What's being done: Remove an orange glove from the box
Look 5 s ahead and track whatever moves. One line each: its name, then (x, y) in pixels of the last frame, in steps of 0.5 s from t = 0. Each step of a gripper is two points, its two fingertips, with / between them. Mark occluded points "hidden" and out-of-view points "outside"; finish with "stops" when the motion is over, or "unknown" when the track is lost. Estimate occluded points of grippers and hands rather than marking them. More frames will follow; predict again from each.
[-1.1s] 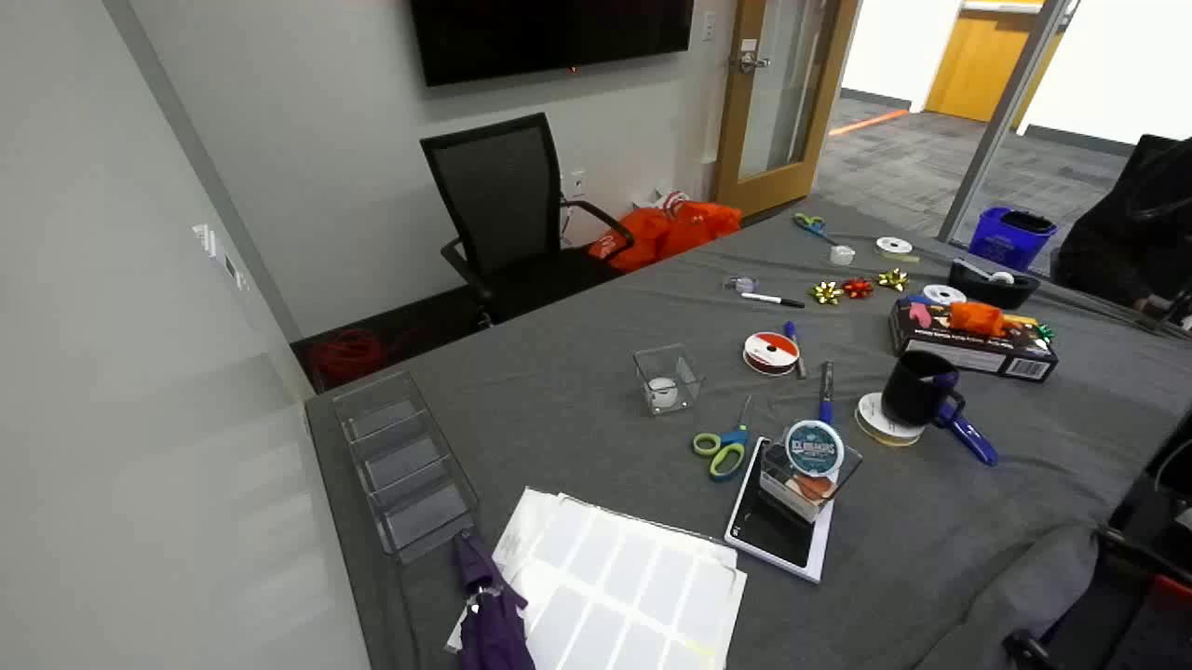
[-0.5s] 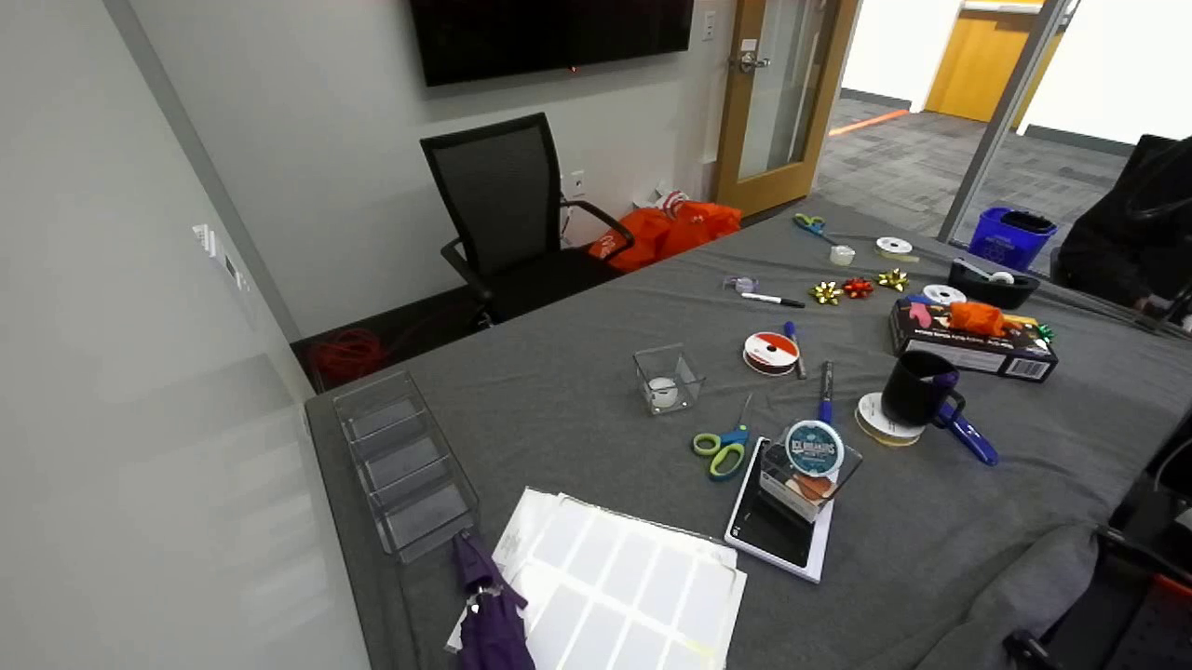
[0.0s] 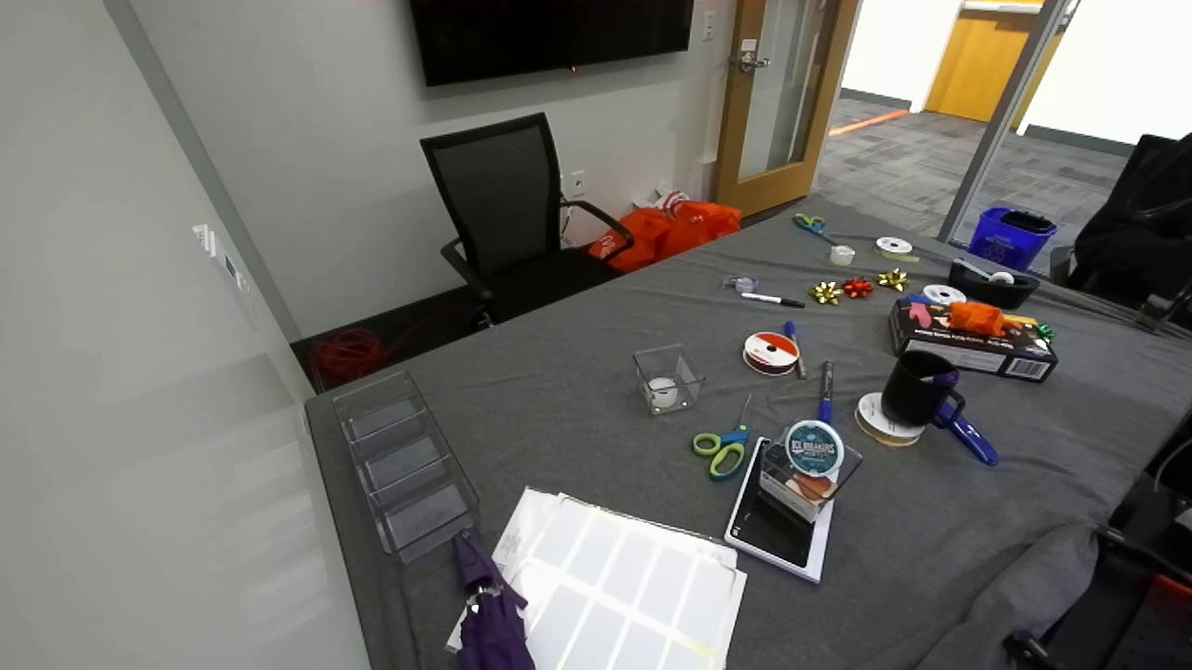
robot gripper: outside outside (1069, 272)/(1103, 292) (1043, 253)/(1076, 285) (1039, 250)/(1074, 283) (1016, 259)/(1063, 287) (982, 278)/(1043, 295) (970, 287)/(1024, 304) (958, 297)/(1005, 313) (946, 306)/(994, 324) (947, 309)/(987, 325)

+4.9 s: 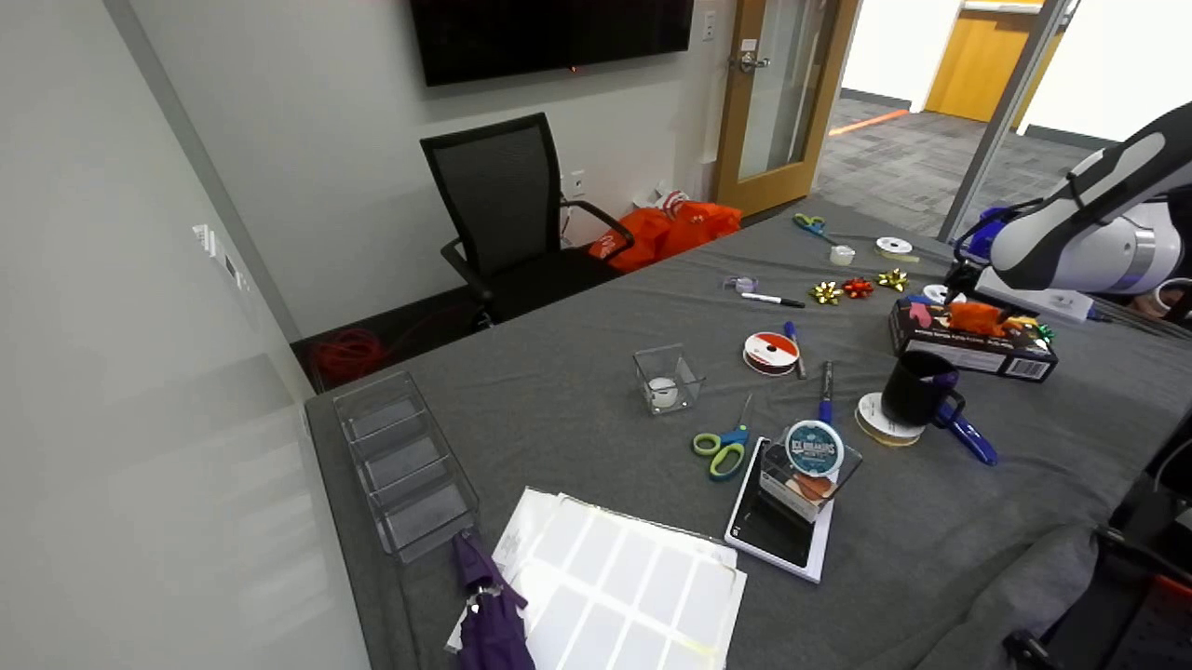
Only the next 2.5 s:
orange glove: (976, 318) (974, 318) (985, 313) (996, 307) (1036, 289) (1072, 320)
robot gripper: (944, 309)/(989, 328) (962, 307)/(972, 312) (985, 297)/(992, 300) (1008, 285)/(1015, 289) (1049, 249)/(1058, 253) (1077, 283)/(1086, 286)

